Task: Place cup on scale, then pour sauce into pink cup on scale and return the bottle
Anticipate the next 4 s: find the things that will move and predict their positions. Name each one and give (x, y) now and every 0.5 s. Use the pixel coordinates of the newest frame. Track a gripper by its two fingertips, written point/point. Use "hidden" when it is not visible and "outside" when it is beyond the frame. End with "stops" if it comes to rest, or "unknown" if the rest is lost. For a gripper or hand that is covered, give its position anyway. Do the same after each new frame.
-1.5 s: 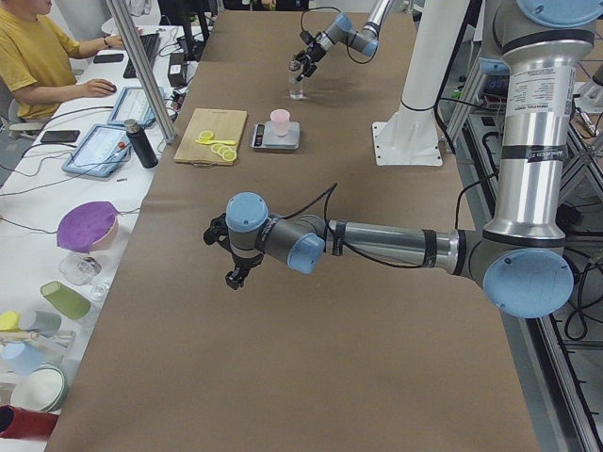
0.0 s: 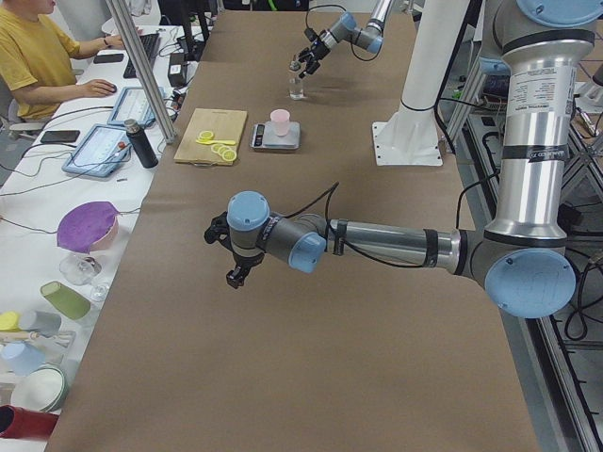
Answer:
robot's left gripper: (240, 284)/(257, 263) (240, 283)/(257, 262) (240, 283)/(258, 262) (241, 283)/(258, 263) (247, 296)/(265, 271) (250, 318)/(267, 288) (257, 338)/(270, 303) (246, 333)/(260, 298) (258, 345)/(270, 309)
robot's right gripper: (298, 77)/(293, 68) (302, 77)/(296, 68) (311, 75)/(306, 65) (304, 57)/(299, 48) (289, 30)/(287, 23) (282, 11)/(281, 2) (290, 6)/outside stops

